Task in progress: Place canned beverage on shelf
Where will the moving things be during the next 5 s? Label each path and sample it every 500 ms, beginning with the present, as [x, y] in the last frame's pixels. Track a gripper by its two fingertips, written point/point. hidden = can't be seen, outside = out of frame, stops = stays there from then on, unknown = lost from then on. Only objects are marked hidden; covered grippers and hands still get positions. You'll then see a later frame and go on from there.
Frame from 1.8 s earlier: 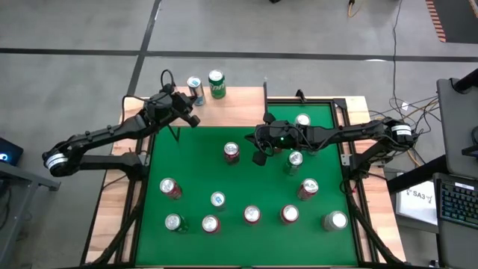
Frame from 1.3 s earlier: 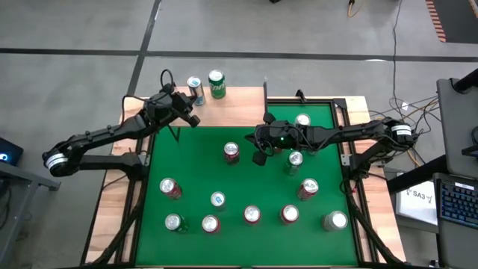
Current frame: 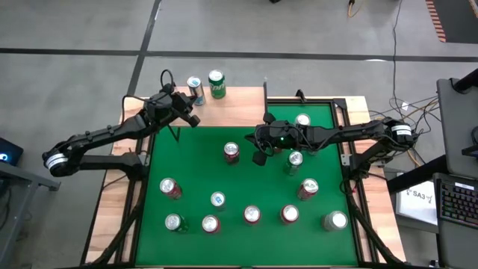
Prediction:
robot's left gripper: [197, 96]/[197, 96] [195, 93]/[195, 93] [194, 93]/[194, 93] [199, 96]/[199, 96] [204, 93]/[204, 93] [202, 92]/[202, 92] [194, 98]/[194, 98] [198, 94]/[198, 94] [201, 93]/[201, 93] [197, 96]/[197, 96] [190, 88]/[190, 88]

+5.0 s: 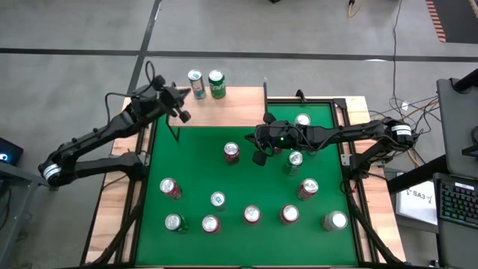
robot's left gripper: [190, 88]/[190, 88] [185, 78]/[185, 78] [186, 77]/[186, 77] [188, 77]/[188, 77] [189, 79]/[189, 79] [189, 82]/[189, 82] [196, 97]/[196, 97] [200, 98]/[200, 98] [201, 97]/[201, 97] [201, 93]/[201, 93] [201, 92]/[201, 92]

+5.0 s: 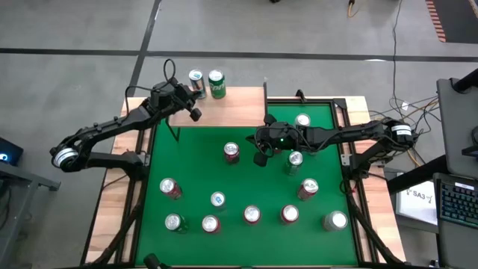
robot's left gripper: [201, 92]/[201, 92] [201, 91]/[201, 91] [201, 90]/[201, 90] [201, 87]/[201, 87] [201, 86]/[201, 86] [199, 87]/[199, 87] [192, 87]/[192, 87] [194, 88]/[194, 88] [196, 92]/[196, 92] [202, 100]/[202, 100] [198, 113]/[198, 113]

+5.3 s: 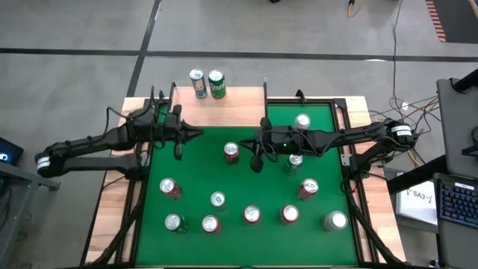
robot's right gripper: [238, 143]/[238, 143] [237, 155]/[237, 155] [269, 161]/[269, 161] [300, 176]/[300, 176] [312, 193]/[312, 193] [321, 187]/[321, 187] [328, 180]/[328, 180] [320, 185]/[327, 180] [309, 193]/[324, 183] [306, 193]/[321, 184] [302, 193]/[317, 184]

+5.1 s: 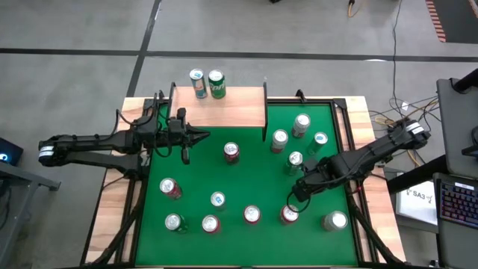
red soda can: hidden [307, 190] hidden [277, 152] [264, 132] [253, 115] [250, 107] [253, 104] stops
robot's right gripper: [302, 193]/[317, 184] [301, 194]/[314, 185] [301, 189]/[313, 182] [287, 170]/[299, 161] [266, 137]/[277, 125] [250, 118]/[258, 105] [251, 112]/[260, 100] stops

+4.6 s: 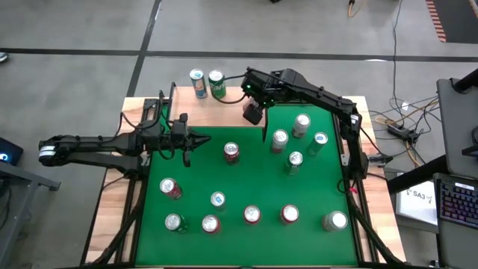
red soda can: [252, 104] [252, 103] [251, 103] [250, 103] [250, 103] [249, 103] [247, 103] [242, 105] [239, 107] stops
robot's left gripper: [211, 137]/[211, 137] [211, 136]/[211, 136] [211, 136]/[211, 136] [211, 136]/[211, 136] [211, 136]/[211, 136] [222, 135]/[222, 135] [225, 116]/[229, 124] [232, 105]/[240, 119] [232, 102]/[241, 114] stops
robot's right gripper: [252, 110]/[260, 98] [251, 109]/[260, 97] [251, 109]/[260, 97] [249, 108]/[258, 96] [249, 108]/[258, 96] [248, 108]/[257, 96] [247, 107]/[256, 95] [244, 106]/[253, 94] [239, 115]/[247, 102] [238, 115]/[246, 102] [235, 111]/[245, 98]

